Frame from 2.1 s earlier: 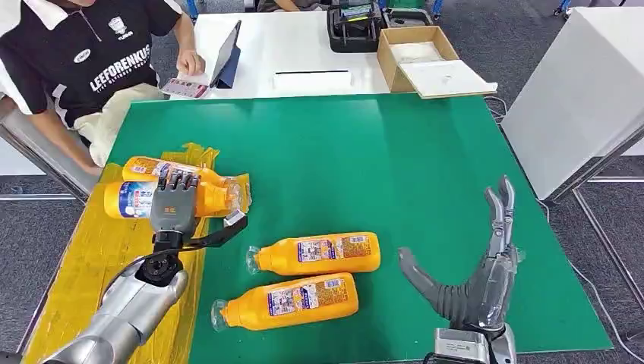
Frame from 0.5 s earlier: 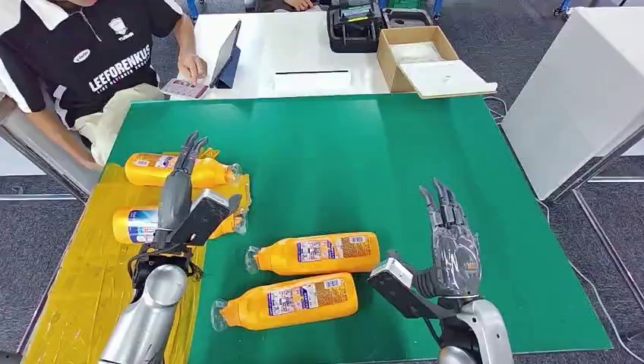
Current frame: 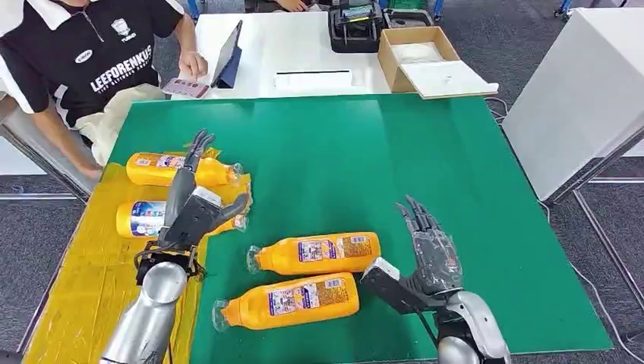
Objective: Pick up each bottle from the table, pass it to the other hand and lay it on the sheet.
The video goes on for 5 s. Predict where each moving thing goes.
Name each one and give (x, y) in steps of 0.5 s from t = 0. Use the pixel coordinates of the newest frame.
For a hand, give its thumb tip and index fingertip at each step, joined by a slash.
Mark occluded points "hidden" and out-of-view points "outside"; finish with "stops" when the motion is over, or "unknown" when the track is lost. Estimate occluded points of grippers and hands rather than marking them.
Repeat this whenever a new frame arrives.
orange detergent bottle: (181, 170) (181, 170) (181, 170) (183, 161) (223, 111) (244, 101) (256, 96) stops
orange detergent bottle: (179, 217) (179, 217) (179, 217) (178, 186) (226, 132) (246, 125) (258, 122) stops
left robot hand: (245, 196)/(213, 136) (261, 201)/(229, 140) (263, 209)/(232, 149) (265, 215)/(238, 154) (263, 216)/(231, 159) (263, 217)/(232, 161) (264, 218)/(233, 162) (266, 218)/(236, 161) (272, 220)/(244, 164) (275, 222)/(248, 168) (276, 222)/(249, 168)
right robot hand: (379, 263)/(397, 205) (368, 278)/(382, 223) (370, 279)/(382, 219) (360, 279)/(363, 218) (361, 272)/(362, 212) (362, 265)/(362, 205) (361, 259)/(361, 203) (357, 269)/(355, 213) (349, 274)/(343, 224) (344, 272)/(330, 224) (342, 270)/(325, 222)
human hand on the left: (105, 171)/(99, 182) (104, 176)/(97, 190) (153, 188)/(149, 214) (152, 151)/(150, 183) (197, 104)/(210, 119) (130, 132)/(131, 150) (105, 172)/(99, 184) (103, 176)/(96, 187) (102, 172)/(97, 181) outside outside

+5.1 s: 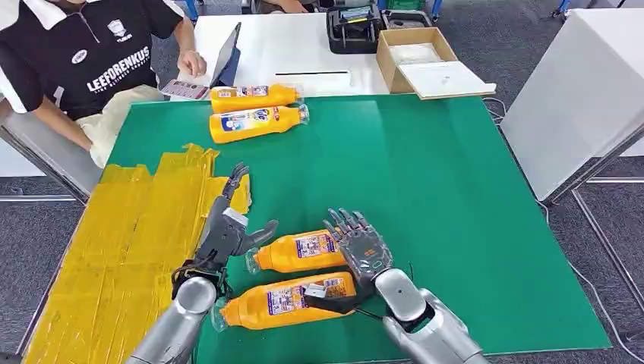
orange detergent bottle: (314, 249) (315, 248) (316, 245) (318, 243) (317, 241) (316, 241) (316, 242) (316, 240) (327, 230) (349, 209) (356, 194)
left robot hand: (276, 222)/(249, 168) (279, 223)/(252, 170) (282, 222)/(254, 169) (284, 221)/(255, 169) (285, 221)/(255, 170) (289, 221)/(261, 171) (294, 215)/(266, 166) (298, 216)/(270, 166) (296, 221)/(269, 171) (290, 230)/(261, 181) (291, 236)/(272, 196)
right robot hand: (342, 269)/(325, 222) (347, 262)/(344, 216) (351, 258)/(351, 212) (352, 256)/(353, 208) (349, 256)/(347, 208) (346, 255)/(341, 209) (348, 252)/(346, 210) (350, 250)/(349, 210) (359, 246)/(364, 206) (377, 237)/(390, 198) (385, 236)/(400, 191)
human hand on the left: outside (103, 178)/(97, 188) (106, 169)/(99, 179) outside (108, 175)/(102, 185) (100, 189)/(93, 199) outside outside outside (103, 163)/(98, 172) (102, 169)/(96, 178)

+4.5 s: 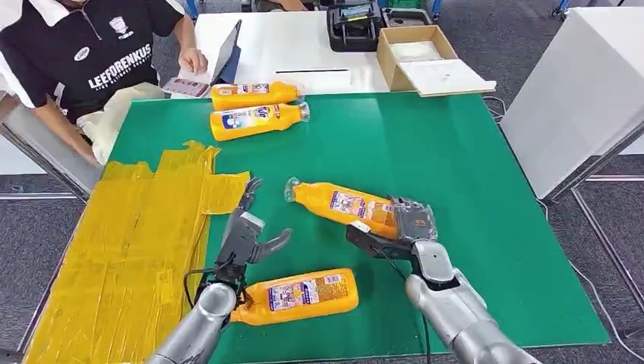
orange detergent bottle: (349, 209) (356, 194) (363, 178) (352, 173) (325, 174) (310, 174) (322, 161) (370, 128) (330, 139) (299, 147) (293, 151)
left robot hand: (290, 230)/(261, 181) (291, 236)/(272, 196) (292, 241)/(283, 210) (298, 239)/(294, 213) (299, 226)/(295, 206) (285, 207)/(281, 192) (272, 195)/(272, 172) (271, 193)/(273, 163) (274, 194)/(276, 163) (269, 190)/(270, 161) (266, 189)/(266, 163)
right robot hand: (377, 237)/(390, 198) (385, 236)/(400, 191) (393, 235)/(410, 185) (386, 236)/(401, 180) (366, 237)/(378, 179) (357, 237)/(368, 177) (365, 230)/(380, 167) (396, 205)/(418, 144) (363, 207)/(382, 149) (336, 210)/(353, 153) (329, 213)/(347, 157)
human hand on the left: (103, 163)/(98, 172) (102, 169)/(96, 178) (101, 175)/(94, 185) (96, 188)/(88, 199) (100, 179)/(93, 189) (103, 168)/(97, 177) outside (100, 178)/(94, 189) (106, 165)/(100, 174) outside outside

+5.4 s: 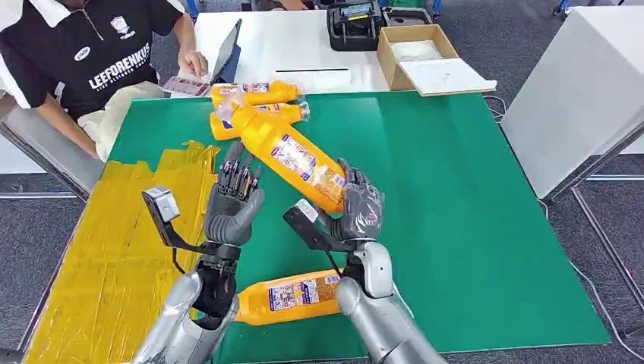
orange detergent bottle: (287, 154) (279, 155) (277, 155) (268, 155) (279, 145) (278, 142) (261, 148) (239, 155) (223, 168) (212, 189) (220, 201)
left robot hand: (261, 191)/(260, 169) (256, 191)/(254, 169) (255, 191)/(253, 170) (263, 193)/(258, 176) (269, 193)/(265, 175) (270, 191)/(267, 173) (269, 188)/(263, 173) (264, 187)/(255, 170) (259, 190)/(245, 167) (253, 200)/(233, 161) (252, 205)/(241, 172)
right robot hand: (320, 214)/(339, 160) (314, 213)/(331, 161) (312, 213)/(329, 161) (314, 208)/(329, 153) (325, 201)/(344, 144) (322, 204)/(340, 146) (304, 213)/(319, 155) (287, 215)/(300, 158) (268, 223)/(277, 173) (257, 236)/(265, 189) (263, 245)/(270, 199)
human hand on the left: outside outside outside outside outside outside outside (104, 171)/(99, 181) (98, 185)/(92, 196) (95, 146)/(91, 154) (97, 150)/(92, 160)

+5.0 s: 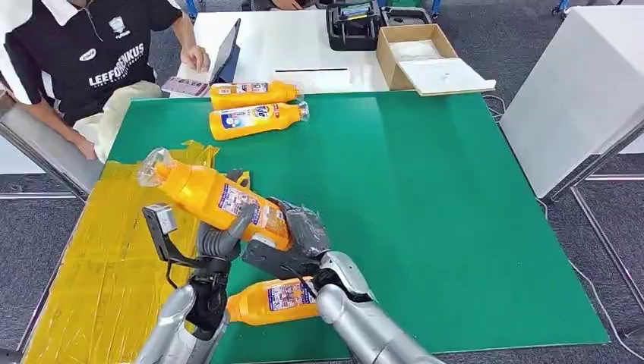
orange detergent bottle: (220, 201) (224, 205) (220, 204) (179, 196) (157, 201) (172, 215) (177, 222) (187, 227) (192, 224) (195, 227) (197, 239)
left robot hand: (252, 205)/(241, 172) (252, 207)/(241, 179) (246, 205)/(233, 175) (216, 194)/(199, 169) (196, 202)/(171, 171) (175, 228)/(184, 185) (184, 232)/(194, 199) (195, 237)/(203, 205) (199, 235)/(206, 206) (209, 243)/(207, 196) (255, 227)/(230, 167)
right robot hand: (263, 245)/(270, 199) (267, 253)/(274, 203) (271, 260)/(280, 202) (291, 278)/(323, 201) (323, 294)/(368, 219) (346, 312)/(399, 235) (362, 320)/(419, 242) (353, 317)/(403, 237) (353, 311)/(401, 232) (352, 305)/(391, 230) (350, 311)/(373, 238)
human hand on the left: (97, 150)/(92, 160) (97, 152)/(92, 163) (98, 152)/(92, 160) (105, 154)/(99, 164) (106, 155)/(101, 163) (105, 167)/(99, 177) outside (93, 156)/(89, 164) (101, 174)/(96, 186) (108, 165)/(102, 174) outside

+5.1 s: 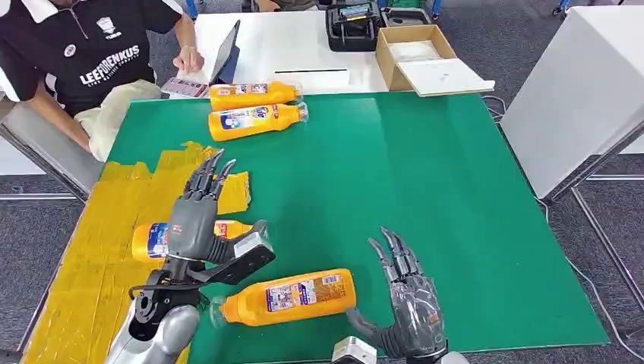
orange detergent bottle: (197, 241) (199, 237) (197, 236) (149, 130) (153, 108) stops
orange detergent bottle: (288, 299) (288, 299) (288, 299) (287, 298) (279, 300) (267, 301) stops
left robot hand: (264, 223)/(234, 161) (261, 218)/(220, 149) (279, 211)/(240, 140) (269, 203)/(213, 133) (265, 200)/(205, 130) (268, 194)/(206, 127) (252, 193)/(188, 136) (251, 192)/(188, 134) (255, 191)/(195, 134) (260, 191)/(202, 134) (265, 190)/(209, 134)
right robot hand: (350, 313)/(369, 239) (349, 319)/(358, 248) (351, 311)/(350, 244) (355, 293)/(349, 232) (348, 279)/(339, 222) (333, 270)/(321, 215) (380, 173)/(399, 105) (381, 174)/(417, 109) (359, 205)/(381, 139) (336, 236)/(345, 170) (314, 266)/(309, 201)
human hand on the left: outside (92, 152)/(94, 165) (162, 214)/(147, 247) (112, 118)/(112, 143) (110, 116)/(112, 130) (107, 158)/(103, 167) (102, 176)/(96, 187) (105, 169)/(99, 180) outside outside outside

